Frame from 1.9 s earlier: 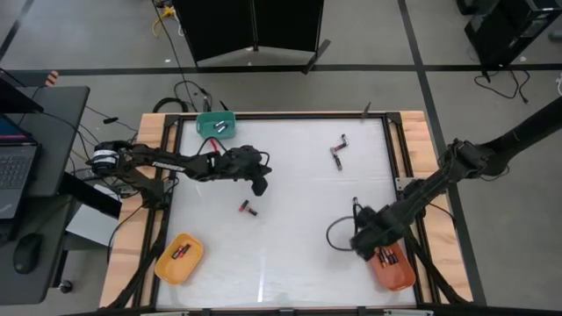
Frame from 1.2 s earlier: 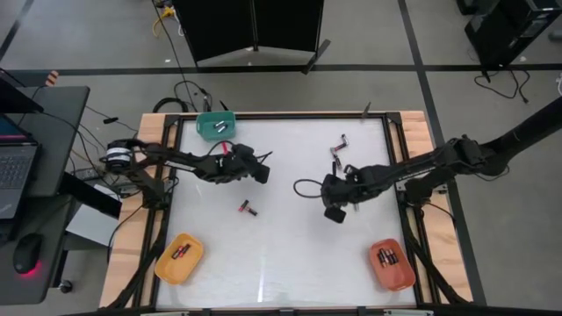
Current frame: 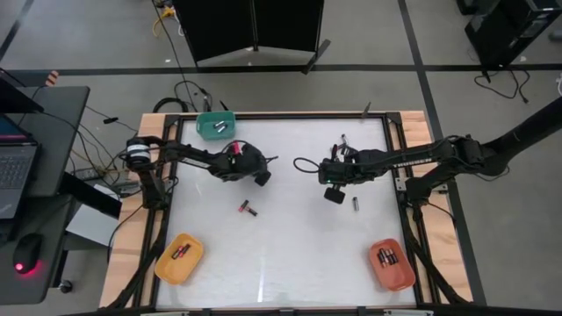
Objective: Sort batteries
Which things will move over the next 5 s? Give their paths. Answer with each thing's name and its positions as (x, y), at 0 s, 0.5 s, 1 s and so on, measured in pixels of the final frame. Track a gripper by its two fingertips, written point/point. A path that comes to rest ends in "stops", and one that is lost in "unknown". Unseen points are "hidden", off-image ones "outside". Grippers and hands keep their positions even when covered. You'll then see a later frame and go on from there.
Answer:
robot's left gripper: (253, 162)/(255, 163) (244, 139)/(246, 141) (217, 128)/(219, 130) (217, 124)/(219, 125) (222, 130)/(224, 131) (224, 129)/(229, 132) (243, 126)/(248, 130) (263, 154)/(266, 160) (265, 158)/(267, 164) stops
robot's right gripper: (333, 175)/(334, 175) (333, 174)/(333, 173) (328, 172)/(328, 172) (326, 172)/(326, 172) (326, 173)/(326, 172) (324, 172)/(325, 171) (329, 156)/(329, 154) (340, 143)/(345, 139) (340, 142)/(347, 139) (341, 143)/(345, 140) (344, 134)/(346, 133)

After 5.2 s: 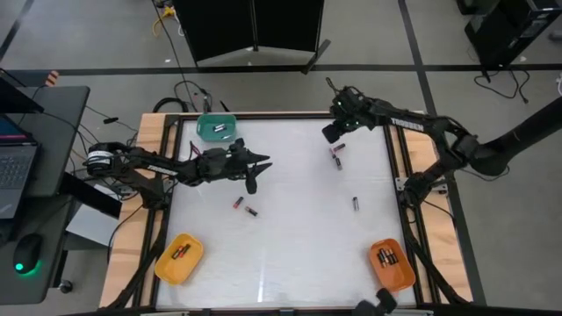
silver battery: hidden (296, 140) (284, 155) (284, 156) (284, 156) (284, 157) (284, 158) (277, 151) (269, 142) hidden hidden
robot's left gripper: (270, 157)/(272, 163) (273, 158)/(274, 164) (274, 153)/(275, 161) (282, 156)/(282, 166) (289, 158)/(289, 168) (291, 160)/(290, 165) (291, 160)/(290, 164) (287, 157)/(288, 160) (262, 143)/(263, 146) (222, 131)/(224, 133) (208, 134)/(210, 136)
robot's right gripper: (335, 129)/(337, 127) (293, 146)/(294, 144) (283, 158)/(283, 155) (282, 159)/(283, 156) (282, 159)/(283, 156) (282, 160)/(282, 156) (283, 158)/(284, 151) (300, 147)/(301, 138) (297, 155)/(298, 154) stops

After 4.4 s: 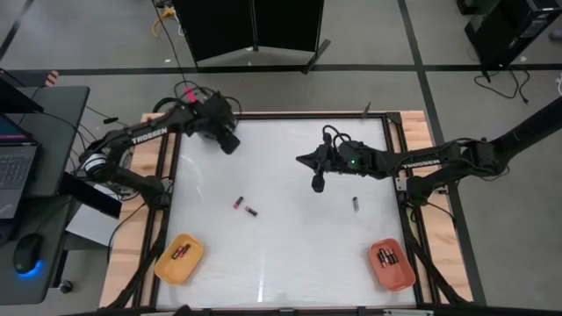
robot's left gripper: (227, 134)/(229, 136) (209, 133)/(211, 134) (208, 139)/(210, 140) (209, 132)/(214, 135) (220, 116)/(221, 117) (251, 121)/(251, 121) (267, 149)/(268, 150) (268, 162)/(268, 163) (266, 181)/(266, 182) stops
robot's right gripper: (297, 159)/(297, 158) (296, 157)/(296, 157) (296, 158)/(296, 157) (296, 158)/(296, 157) (296, 158)/(296, 157) (289, 165)/(289, 164) (288, 177)/(289, 177) (289, 181)/(289, 180) (290, 186)/(290, 183) (306, 178)/(307, 176) (328, 191)/(330, 189)

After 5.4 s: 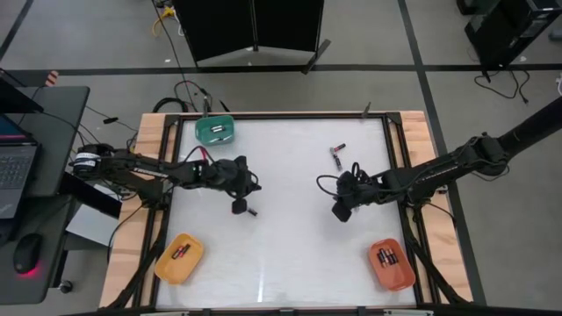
black and copper battery: (251, 212) (251, 212) (251, 212) (251, 212) (252, 211) (252, 209) (267, 206) hidden hidden hidden hidden
robot's left gripper: (261, 188)/(261, 189) (260, 195)/(260, 196) (258, 196)/(258, 197) (249, 210)/(249, 215) (250, 207)/(248, 215) (250, 207)/(249, 212) (257, 212)/(257, 214) (271, 192)/(271, 192) (282, 150)/(283, 152) (285, 151)/(285, 152) (280, 123)/(280, 124)
robot's right gripper: (334, 199)/(337, 193) (356, 198)/(363, 194) (354, 199)/(361, 195) (354, 199)/(360, 195) (353, 198)/(359, 193) (350, 198)/(356, 194) (351, 202)/(356, 197) (324, 204)/(326, 197) (314, 183)/(316, 178) stops

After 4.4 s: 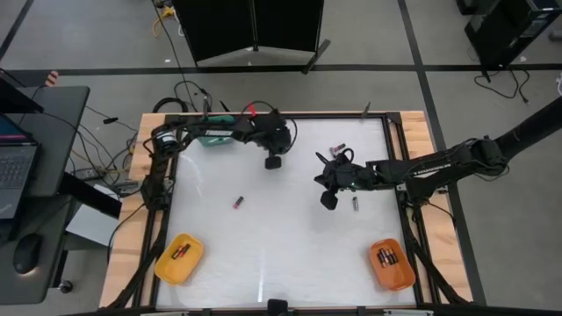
black and copper battery: hidden hidden hidden hidden hidden hidden hidden (285, 131) (287, 159) (295, 164) (304, 165)
robot's left gripper: (285, 151)/(285, 151) (281, 129)/(281, 129) (279, 121)/(279, 125) (280, 120)/(281, 125) (279, 122)/(279, 126) (276, 123)/(277, 125) (277, 118)/(277, 120) (280, 133)/(280, 136) (286, 161)/(286, 164) (294, 166)/(293, 169) (305, 167)/(304, 170)
robot's right gripper: (314, 180)/(315, 179) (314, 181)/(315, 179) (314, 181)/(315, 178) (314, 181)/(315, 179) (314, 181)/(315, 179) (315, 181)/(315, 179) (318, 178)/(318, 177) (309, 175)/(309, 174) (303, 169)/(304, 160) stops

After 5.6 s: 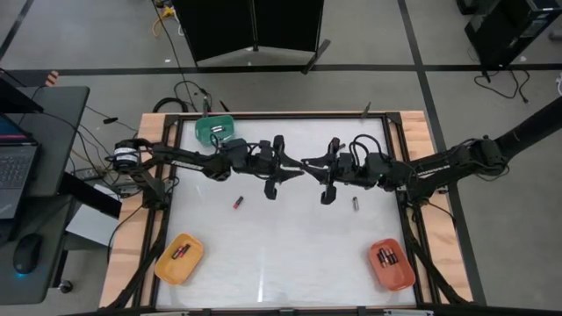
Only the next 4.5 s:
black and copper battery: (305, 165) (302, 173) hidden hidden hidden hidden (381, 276) stops
robot's left gripper: (305, 166)/(304, 172) (301, 173)/(298, 185) (285, 171)/(283, 183) (269, 164)/(269, 176) (268, 164)/(268, 176) (269, 165)/(268, 177) stops
robot's right gripper: (301, 165)/(302, 161) (305, 182)/(306, 178) (358, 225)/(360, 223) (379, 259)/(382, 257) (383, 265)/(386, 264) (384, 273)/(393, 269) (369, 242)/(376, 237) (331, 178)/(336, 172) (332, 152)/(338, 148) (328, 151)/(334, 145)

